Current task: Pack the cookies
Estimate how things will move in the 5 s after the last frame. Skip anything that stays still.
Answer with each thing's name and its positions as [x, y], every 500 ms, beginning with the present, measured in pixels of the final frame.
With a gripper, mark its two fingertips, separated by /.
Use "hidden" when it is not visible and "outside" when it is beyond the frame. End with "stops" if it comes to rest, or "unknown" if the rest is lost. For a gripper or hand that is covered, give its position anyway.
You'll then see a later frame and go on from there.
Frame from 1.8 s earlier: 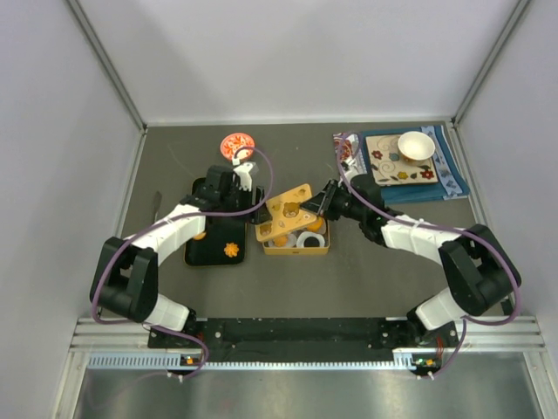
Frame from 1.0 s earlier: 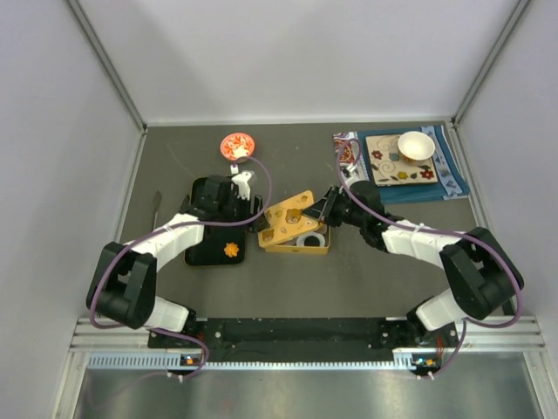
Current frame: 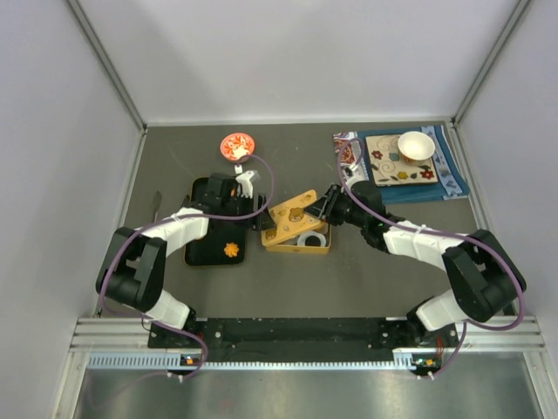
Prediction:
yellow bear-print tin lid: [292, 217] [294, 217] [295, 219] [298, 222] [300, 225] stops
robot's left gripper: [261, 222]/[276, 226] [264, 224]/[278, 226] [266, 226]/[280, 226] [268, 223]/[282, 224] [270, 219]/[283, 219] [270, 216]/[284, 217] [270, 216]/[284, 216] [270, 215]/[284, 217] [270, 216]/[284, 217] [271, 217]/[285, 218] [271, 220]/[285, 223]
robot's right gripper: [304, 209]/[309, 211] [305, 208]/[309, 210] [306, 207]/[313, 209] [320, 209]/[328, 211] [325, 209]/[334, 211] [330, 211]/[341, 213] [328, 212]/[339, 213] [324, 211]/[334, 212] stops

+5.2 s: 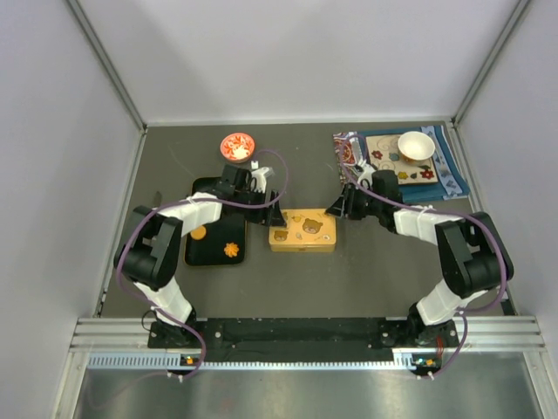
yellow bear-print tin lid: [303, 227] [303, 227] [304, 227] [305, 228] [309, 230] [310, 231] [310, 231] [309, 231] [305, 229] [297, 221] [296, 217]
yellow cookie tin base: [303, 231] [303, 232] [304, 232] [305, 233] [308, 235] [310, 236] [309, 236] [308, 236] [304, 234] [297, 225] [296, 222]
robot's left gripper: [271, 221]/[286, 224] [272, 221]/[287, 225] [271, 223]/[287, 228] [272, 223]/[289, 230] [278, 225]/[294, 233] [278, 225]/[294, 233] [278, 225]/[294, 233] [277, 224]/[293, 233] [273, 224]/[289, 232] [264, 217]/[279, 221] [262, 214]/[277, 218]
robot's right gripper: [328, 212]/[335, 212] [330, 212]/[336, 212] [331, 213]/[336, 213] [331, 213]/[338, 213] [335, 219]/[345, 220] [336, 234]/[345, 233] [334, 240]/[342, 240] [334, 241]/[340, 241] [330, 240]/[337, 240] [323, 226]/[329, 226] [322, 220]/[328, 220]

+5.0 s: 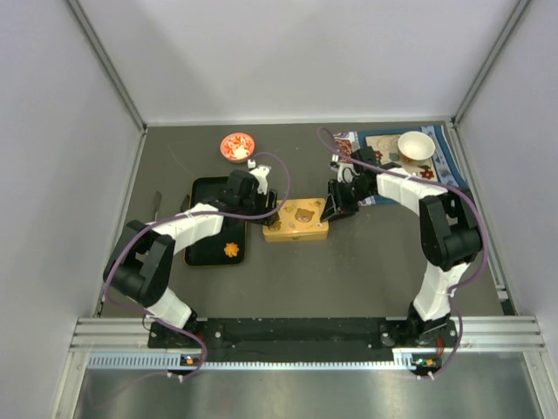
robot's right gripper: [322, 220]/[328, 220] [320, 222]/[334, 223] [318, 228]/[331, 230] [317, 230]/[327, 232] [318, 230]/[327, 233] [318, 231]/[327, 233] [321, 231]/[329, 233] [325, 233]/[332, 235] stops

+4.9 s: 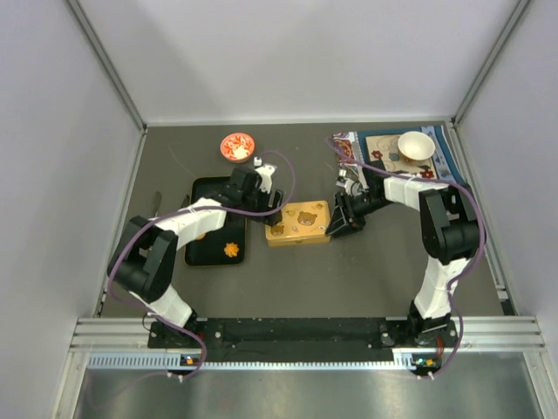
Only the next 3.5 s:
robot's left gripper: [261, 211]/[280, 218] [259, 212]/[278, 219] [259, 213]/[278, 220] [263, 215]/[281, 222] [263, 215]/[280, 222] [256, 210]/[276, 219] [233, 179]/[259, 188] [198, 162]/[228, 167]
robot's right gripper: [326, 235]/[334, 237] [323, 232]/[331, 236] [323, 231]/[329, 235] [324, 233]/[329, 236] [326, 227]/[333, 230] [332, 210]/[345, 208] [361, 184]/[388, 177] [389, 155]/[426, 150]

